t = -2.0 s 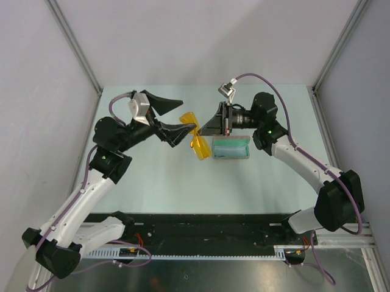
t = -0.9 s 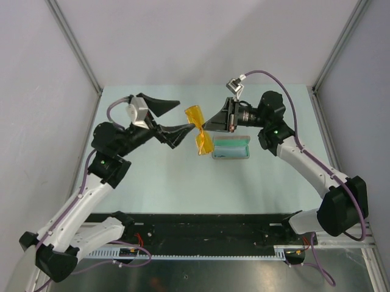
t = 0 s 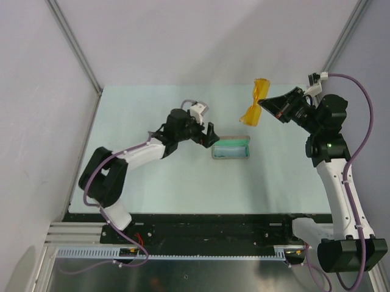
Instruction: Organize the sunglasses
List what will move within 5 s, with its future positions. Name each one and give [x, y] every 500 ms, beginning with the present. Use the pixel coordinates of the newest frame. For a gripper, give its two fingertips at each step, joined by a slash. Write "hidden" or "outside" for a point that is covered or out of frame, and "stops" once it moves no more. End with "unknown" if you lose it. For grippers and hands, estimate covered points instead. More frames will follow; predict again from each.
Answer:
yellow sunglasses: [255, 103] [256, 107] [256, 109] [256, 111] [256, 118] [255, 133] [251, 143] [248, 150] [246, 155] [252, 157] [259, 158]
grey glasses case with green lining: [231, 148] [231, 148] [231, 148] [231, 147] [232, 146] [232, 147] [233, 149] [236, 151] [237, 152] stops
robot's left gripper: [205, 128]/[219, 138] [219, 125]/[231, 136] [223, 135]/[233, 145] [223, 138]/[228, 143] [215, 141]/[220, 144] [217, 140]/[223, 144] [219, 142]/[221, 143] [223, 146]/[226, 148] [224, 147]/[234, 154] [219, 135]/[231, 142] [211, 141]/[220, 143]
robot's right gripper: [259, 101]/[259, 101] [260, 106]/[260, 106] [259, 107]/[259, 107] [259, 109]/[259, 109] [260, 112]/[260, 112] [258, 133]/[258, 133] [253, 148]/[253, 148] [250, 152]/[250, 152] [251, 153]/[251, 153] [261, 155]/[261, 155] [265, 157]/[265, 157]

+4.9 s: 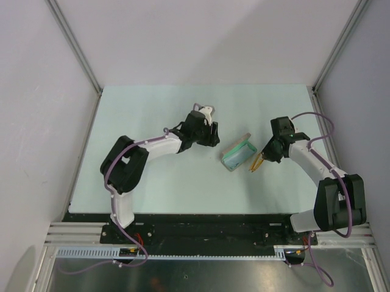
yellow sunglasses: [258, 159] [262, 153] [260, 155] [251, 155] [248, 155] [246, 156] [245, 156] [244, 156] [242, 155] stops
robot's left gripper: [209, 138]/[219, 141] [217, 152]/[223, 154] [224, 161]/[229, 163] [216, 159]/[223, 162] [209, 153]/[217, 156] stops
robot's right gripper: [265, 157]/[265, 157] [267, 153]/[267, 153] [265, 154]/[265, 154] [255, 149]/[255, 149] [251, 149]/[251, 149] [249, 150]/[249, 150] [249, 150]/[249, 150] [248, 150]/[249, 150] [244, 148]/[249, 148] [244, 147]/[249, 147] [243, 152]/[245, 152]

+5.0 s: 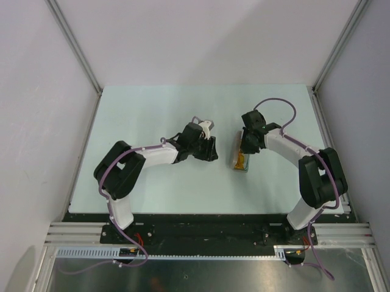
robot's left gripper: [209, 154]/[217, 157] [215, 151]/[223, 153] [221, 155]/[229, 158] [224, 155]/[231, 158] [224, 155]/[232, 157] [223, 154]/[231, 156] [222, 154]/[230, 156] [222, 154]/[230, 157] [222, 154]/[230, 157] [223, 155]/[231, 157] [229, 152]/[237, 155]
robot's right gripper: [243, 151]/[244, 152] [242, 152]/[243, 152] [243, 157]/[244, 158] [244, 158]/[245, 158] [243, 152]/[249, 154] [237, 151]/[246, 153] [237, 152]/[244, 154] [239, 152]/[244, 153] [241, 152]/[246, 153] [252, 141]/[260, 144] [258, 163]/[266, 166]

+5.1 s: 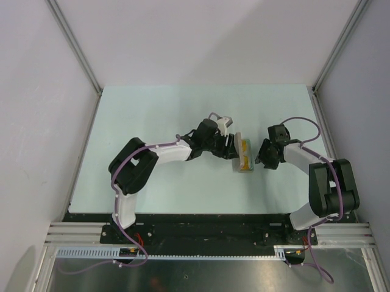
robot's left gripper: [230, 153]/[238, 156] [233, 152]/[241, 155] [236, 153]/[243, 156] [236, 153]/[244, 156] [233, 151]/[244, 157] [230, 150]/[241, 156] [212, 132]/[229, 139] [185, 131]/[204, 136] [182, 132]/[201, 136] [179, 137]/[198, 141] [154, 131]/[175, 135]
robot's right gripper: [256, 162]/[264, 166] [253, 161]/[260, 164] [253, 161]/[257, 163] [253, 161]/[257, 163] [247, 162]/[251, 164] [248, 162]/[253, 164] [242, 150]/[258, 155] [231, 152]/[248, 155] [233, 156]/[248, 156] [234, 159]/[253, 156] [255, 132]/[277, 135]

